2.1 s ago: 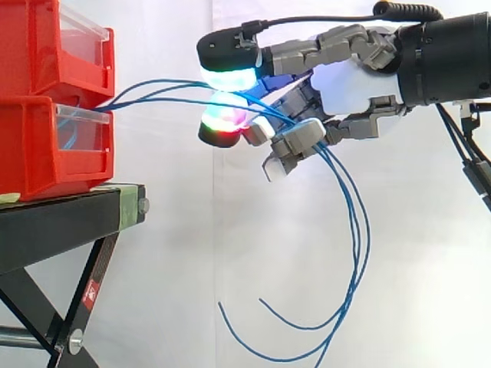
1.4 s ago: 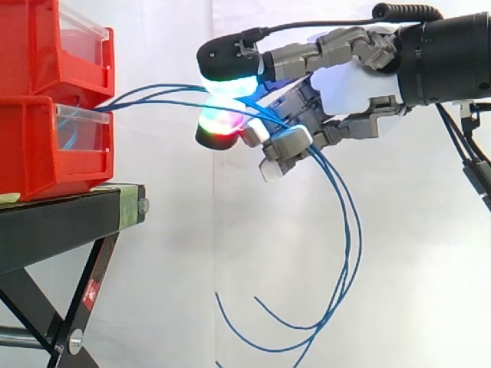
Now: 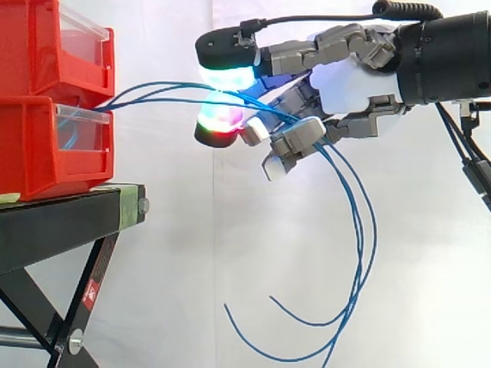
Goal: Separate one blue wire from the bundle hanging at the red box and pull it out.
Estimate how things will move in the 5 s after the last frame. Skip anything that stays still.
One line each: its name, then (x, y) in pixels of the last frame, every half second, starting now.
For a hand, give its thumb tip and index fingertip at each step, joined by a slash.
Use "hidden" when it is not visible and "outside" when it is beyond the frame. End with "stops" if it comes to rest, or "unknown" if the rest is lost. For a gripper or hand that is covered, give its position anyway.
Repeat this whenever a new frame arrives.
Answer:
blue wire: (321, 151) (320, 149) (316, 151) (316, 149) (316, 150) (313, 152) (311, 152) stops
blue wire: (361, 184) (355, 181) (353, 183) (354, 183) (354, 184) (352, 186) (349, 188) stops
blue wire: (332, 163) (331, 160) (327, 162) (328, 161) (329, 163) (326, 164) (323, 165) stops
robot's hand: (224, 86) (225, 84) (225, 84) (225, 84) (225, 82) (226, 83) (224, 84) (223, 82) (224, 88) (236, 115) (222, 84)

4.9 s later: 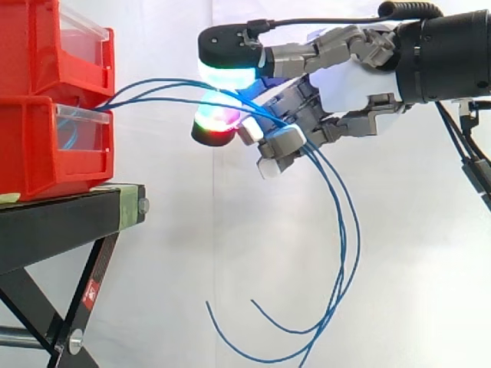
blue wire: (308, 153) (307, 149) (308, 136) (308, 143) (308, 145) (305, 147) (302, 151) (302, 150) (311, 141) (322, 131) (327, 128)
blue wire: (346, 191) (343, 182) (344, 175) (353, 183) (353, 180) (353, 182) (346, 181) (347, 182) (362, 161) (381, 134) (348, 169)
blue wire: (321, 167) (321, 160) (323, 150) (337, 159) (336, 158) (335, 158) (323, 162) (323, 162) (329, 153) (337, 142) (341, 138)
five-fingered robot hand: (216, 79)/(216, 107) (212, 75)/(213, 98) (207, 63)/(207, 84) (209, 63)/(211, 96) (210, 70)/(211, 96) (212, 76)/(211, 97) (213, 81)/(211, 98) (213, 83)/(210, 98) (213, 79)/(210, 96) (213, 74)/(211, 94) (217, 84)/(210, 96)

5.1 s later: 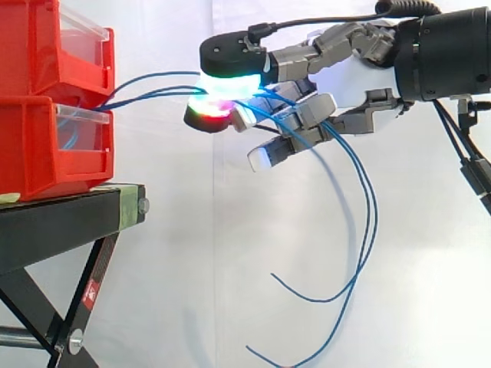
blue wire: (328, 129) (328, 129) (325, 128) (325, 130) (324, 130) (323, 129) (317, 133) (307, 135) (292, 139) (284, 158) (286, 184)
blue wire: (335, 185) (336, 185) (235, 222) (210, 228) (221, 230) (218, 230) (217, 229) (214, 228) (201, 228) (194, 228) (189, 226)
blue wire: (341, 138) (341, 138) (344, 146) (344, 146) (343, 146) (344, 146) (338, 150) (328, 156) (262, 190) (208, 213) (188, 218)
five-fingered robot hand: (219, 88)/(210, 97) (219, 89)/(210, 98) (217, 78)/(211, 96) (215, 75)/(211, 95) (212, 64)/(210, 94) (211, 62)/(210, 93) (212, 69)/(212, 92) (212, 69)/(214, 90) (213, 74)/(214, 93) (228, 112)/(228, 129) (252, 172)/(252, 186)

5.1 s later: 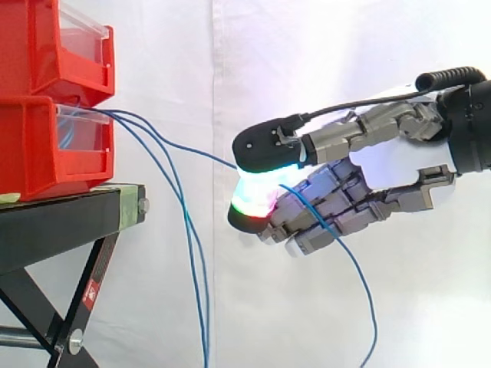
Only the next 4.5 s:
blue wire: (286, 188) (291, 208) (286, 210) (276, 198) stops
blue wire: (186, 219) (183, 227) (178, 230) stops
five-fingered robot hand: (255, 179)/(255, 193) (274, 205)/(272, 219) (274, 212)/(271, 224) (259, 200)/(255, 211) stops

